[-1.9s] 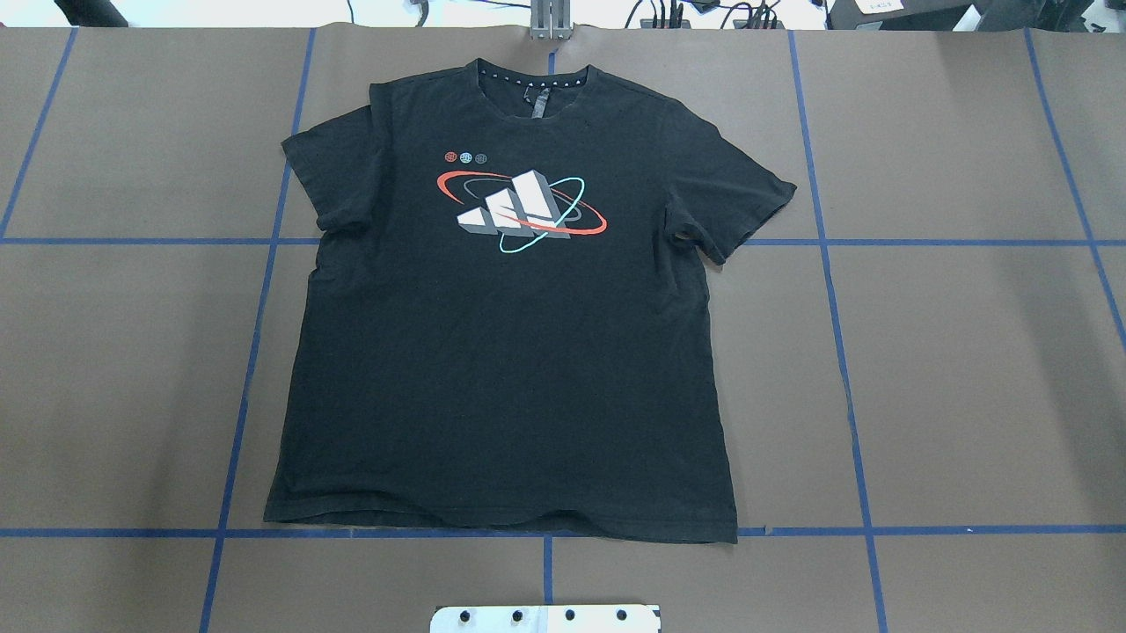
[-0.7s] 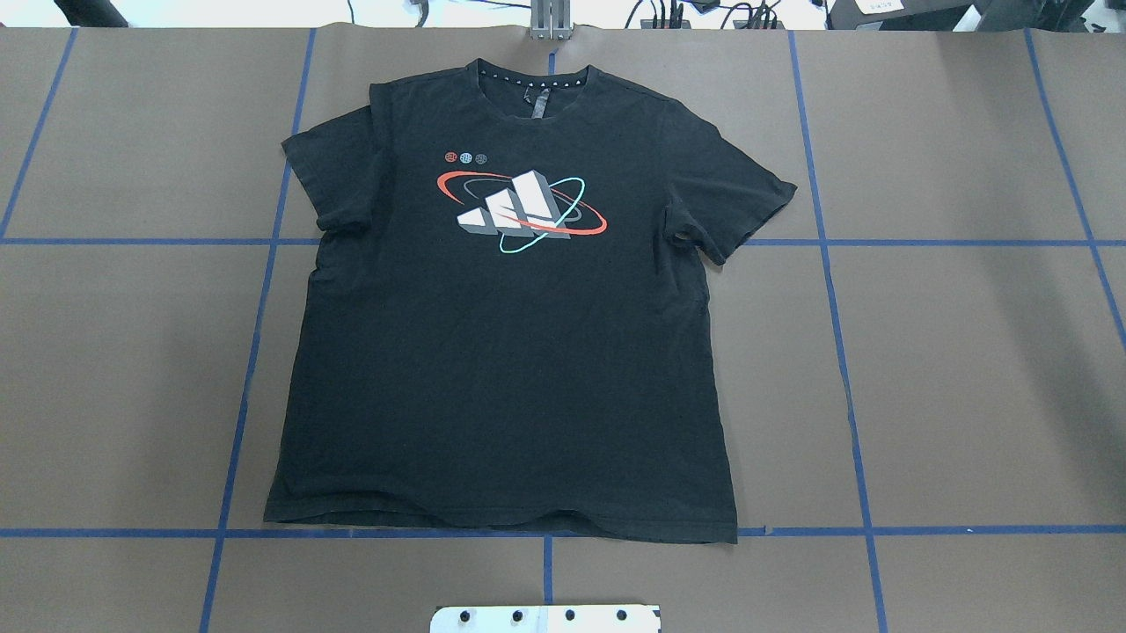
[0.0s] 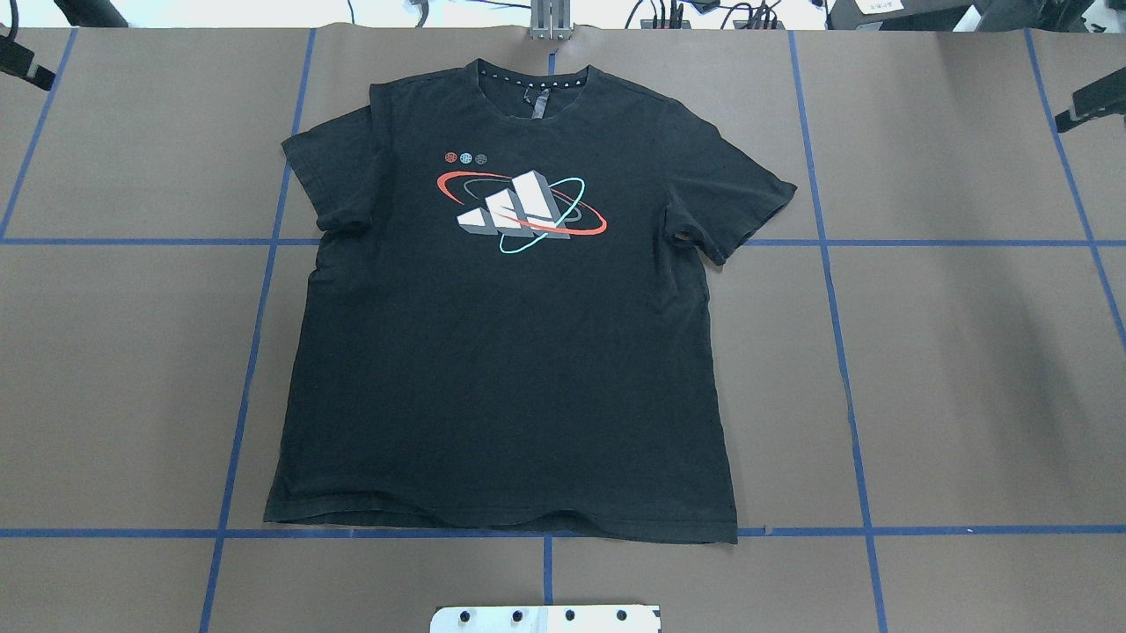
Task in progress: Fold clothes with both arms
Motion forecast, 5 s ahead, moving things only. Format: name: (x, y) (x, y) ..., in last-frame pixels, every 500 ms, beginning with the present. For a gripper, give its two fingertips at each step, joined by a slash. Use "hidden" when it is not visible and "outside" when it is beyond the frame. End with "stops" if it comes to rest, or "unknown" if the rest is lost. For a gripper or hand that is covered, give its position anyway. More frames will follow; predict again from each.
robot's left gripper: outside/(44, 83) (65, 52)/(121, 62) (117, 69)/(170, 71) (133, 74)/(184, 75) (137, 75)/(188, 75) (137, 75)/(188, 76) (137, 75)/(188, 76) (137, 75)/(188, 76) stops
robot's right gripper: (1064, 124)/outside (962, 103)/(1021, 103) (880, 125)/(933, 119) (803, 153)/(853, 143) (771, 179)/(816, 169) (765, 190)/(802, 181) (775, 189)/(787, 186) (768, 180)/(769, 180) (704, 144)/(705, 144) (618, 125)/(619, 125) (582, 128)/(583, 128)

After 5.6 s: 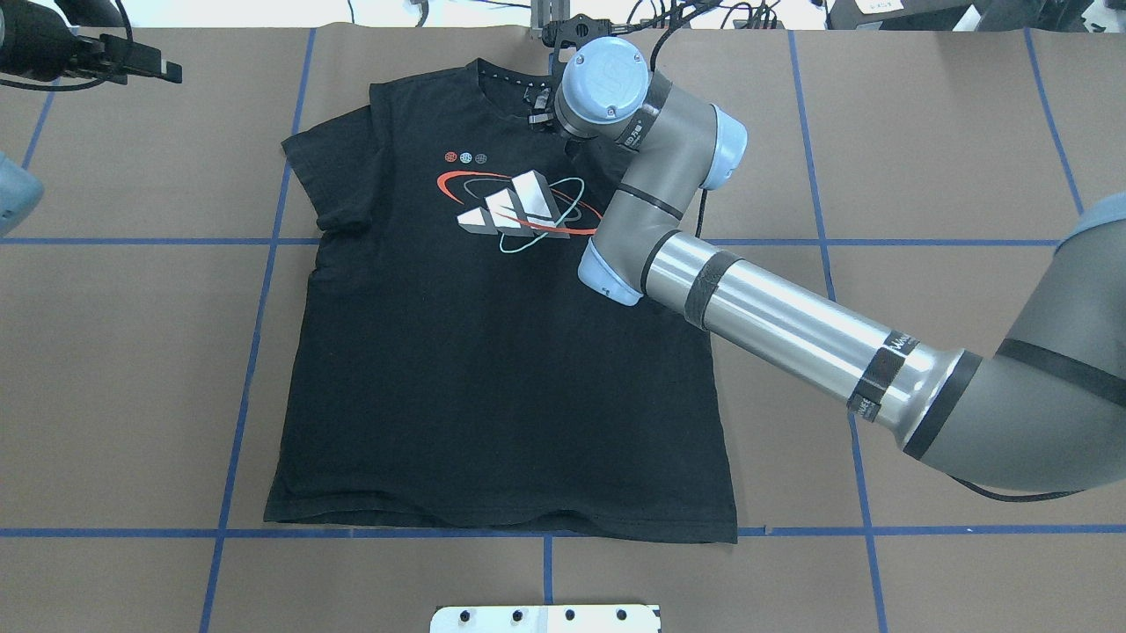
robot's left gripper: (129, 75)/(180, 75) (140, 56)/(193, 56) (200, 80)/(253, 80) (250, 110)/(300, 111) (264, 135)/(307, 137) (273, 138)/(302, 140) (280, 143)/(304, 145) (294, 146)/(296, 146) (297, 128)/(299, 128) (329, 105)/(331, 105) (429, 102)/(431, 101)
robot's right gripper: (567, 128)/(569, 128) (545, 105)/(591, 111) (576, 119)/(637, 131) (606, 148)/(668, 161) (609, 150)/(671, 163) (609, 150)/(671, 162) (610, 149)/(672, 162) (610, 149)/(672, 162) (611, 147)/(673, 160) (615, 141)/(677, 155) (624, 130)/(686, 144)

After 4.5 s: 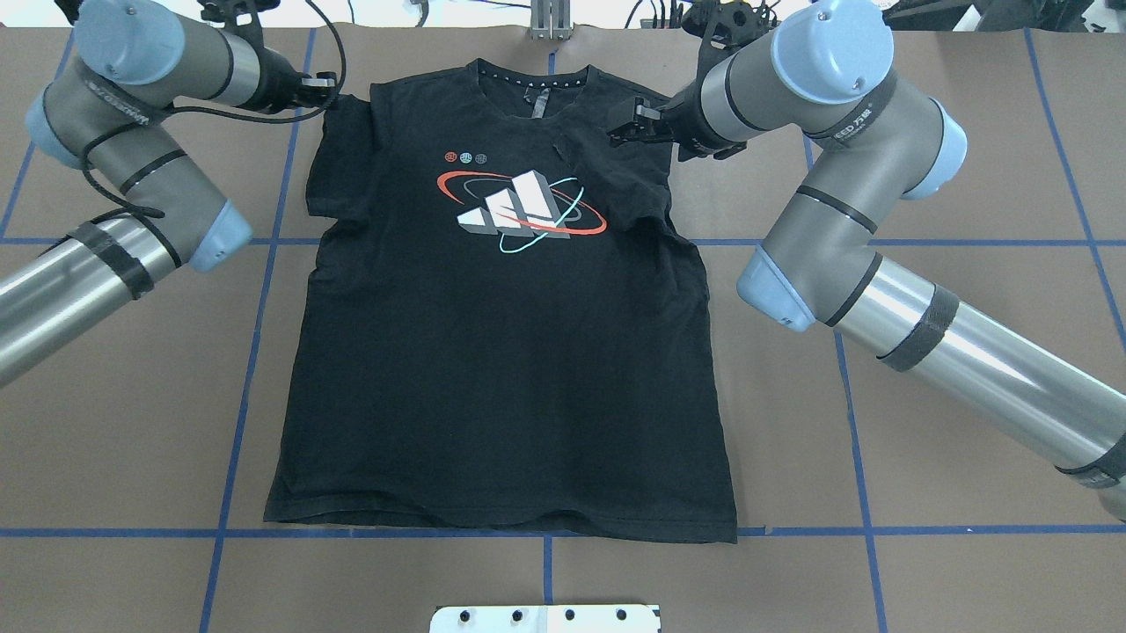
robot's left gripper: (336, 105)/(338, 105) (435, 100)/(437, 100) (474, 105)/(476, 105) (450, 98)/(492, 86) (403, 106)/(456, 88) (294, 193)/(347, 176) (228, 299)/(271, 280) (255, 367)/(297, 350) (258, 375)/(300, 358) stops
robot's right gripper: (615, 141)/(677, 154) (625, 129)/(687, 143) (638, 124)/(700, 139) (640, 125)/(701, 140) (646, 140)/(706, 159) (704, 234)/(765, 255) (732, 372)/(796, 391) (716, 474)/(782, 489) (696, 516)/(762, 527) stops

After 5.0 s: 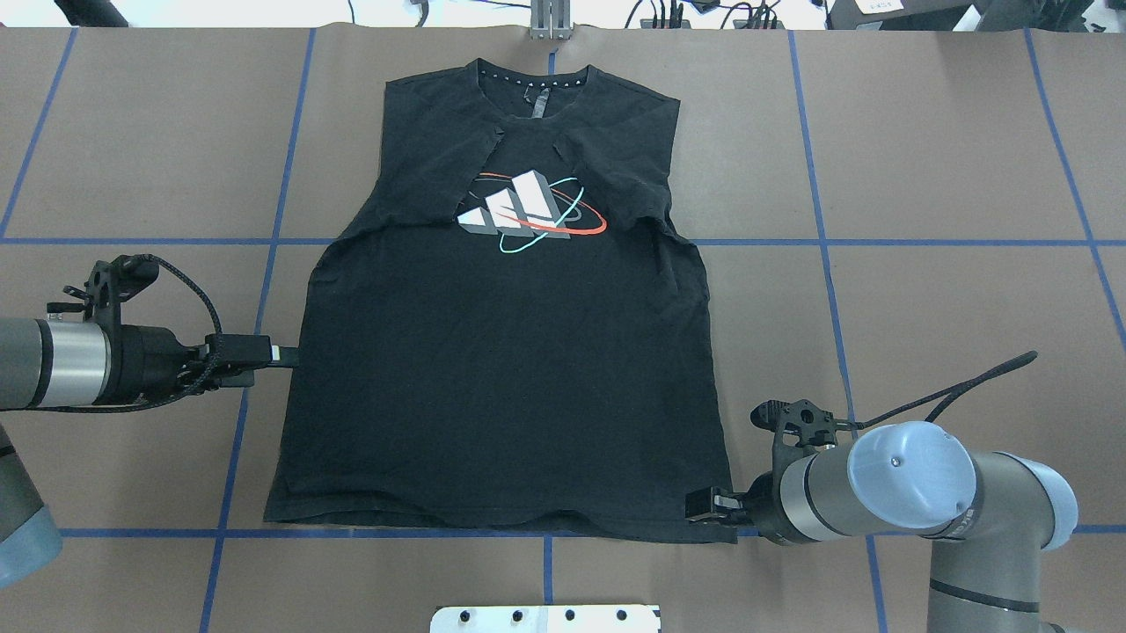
robot's left gripper: (257, 376)/(299, 359) (253, 378)/(295, 361) (253, 378)/(295, 361) (254, 378)/(296, 361) (254, 378)/(296, 361) (256, 377)/(297, 360) (256, 378)/(297, 361) (256, 378)/(298, 361) (256, 378)/(298, 361) (256, 379)/(298, 362) (236, 399)/(279, 382)
robot's right gripper: (694, 517)/(757, 528) (694, 519)/(748, 528) (697, 520)/(743, 527) (698, 520)/(742, 527) (701, 521)/(742, 527) (705, 521)/(735, 527) (710, 523)/(730, 526) (710, 523)/(736, 528) (713, 523)/(737, 527) (723, 524)/(724, 525) (715, 521)/(716, 522)

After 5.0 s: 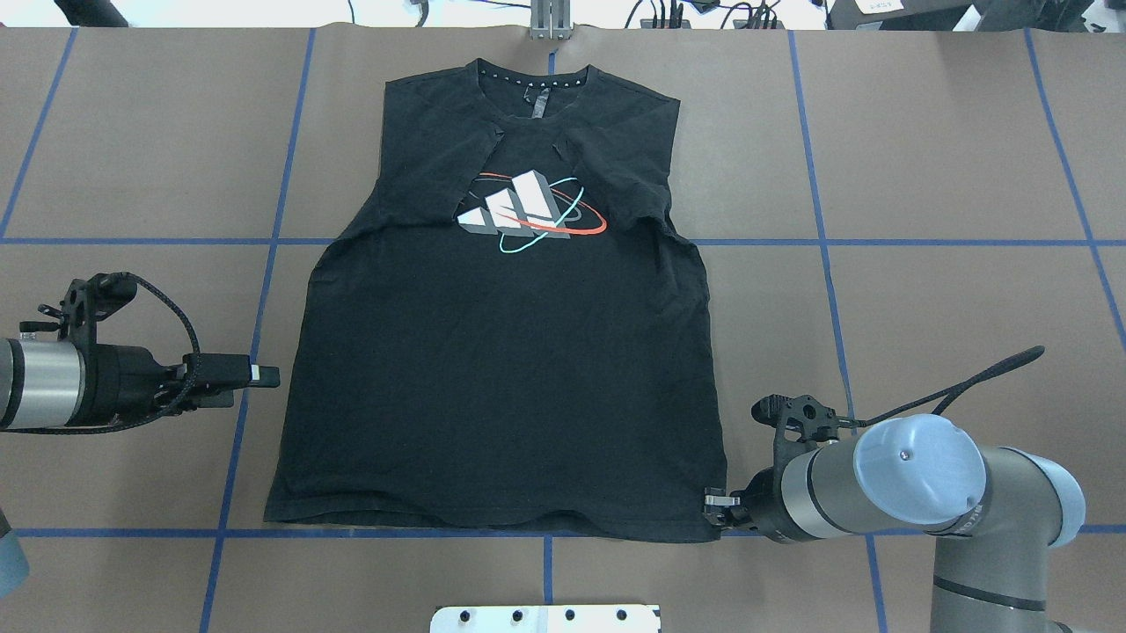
robot's left gripper: (237, 397)/(280, 380) (246, 455)/(291, 437) (258, 491)/(307, 473) (258, 499)/(309, 482) (263, 505)/(311, 490) (268, 512)/(315, 498) (271, 513)/(316, 499) (272, 512)/(315, 499) (268, 512)/(314, 498) (286, 509)/(312, 501) (301, 503)/(302, 502)
robot's right gripper: (715, 522)/(716, 522) (713, 515)/(715, 515) (715, 509)/(716, 509) (717, 504)/(718, 504) (717, 503)/(718, 503) (719, 503)/(720, 503) stops

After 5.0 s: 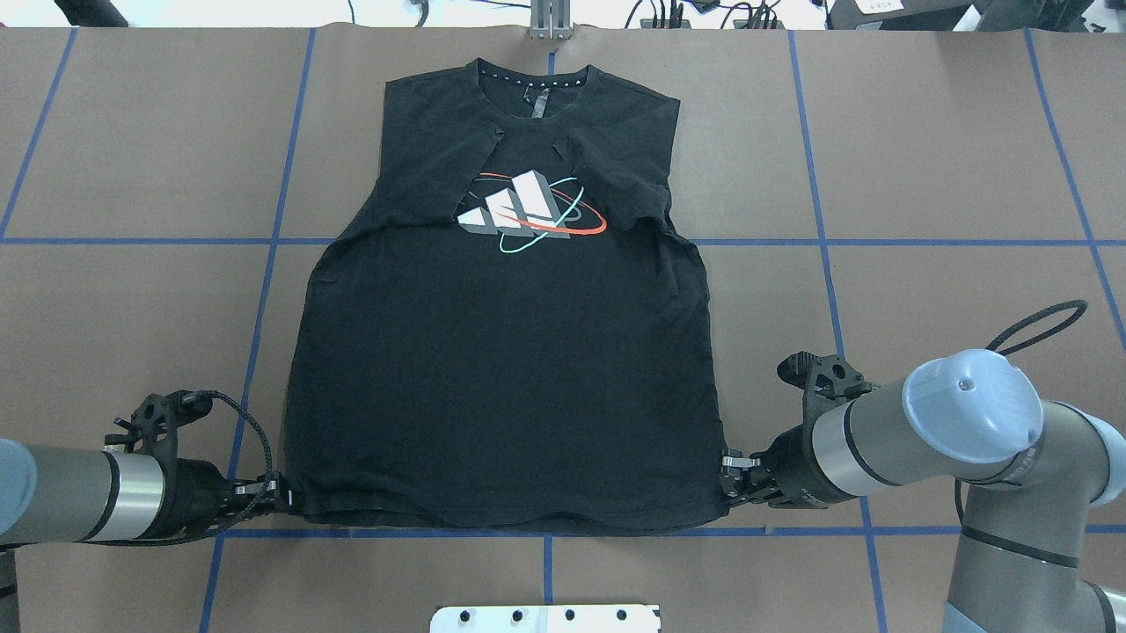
black printed T-shirt: (510, 320) (523, 356) (535, 392) (547, 422) (544, 376) (541, 335) (539, 305) (533, 285) (528, 276) stops
robot's left gripper: (301, 503)/(303, 502) (284, 513)/(286, 513) (277, 565)/(279, 565) outside (266, 568)/(268, 567) (268, 407)/(269, 406) (323, 237)/(325, 236) (335, 187)/(336, 186) (323, 194)/(325, 194) (327, 189)/(329, 189) (334, 184)/(336, 184)
robot's right gripper: (725, 497)/(726, 497) (736, 509)/(737, 509) (784, 575)/(786, 576) (856, 623)/(857, 623) (836, 522)/(837, 522) (817, 366)/(817, 366) (788, 247)/(789, 248) (762, 200)/(763, 201) (756, 187)/(757, 187) (750, 174)/(751, 174) (741, 163)/(742, 164)

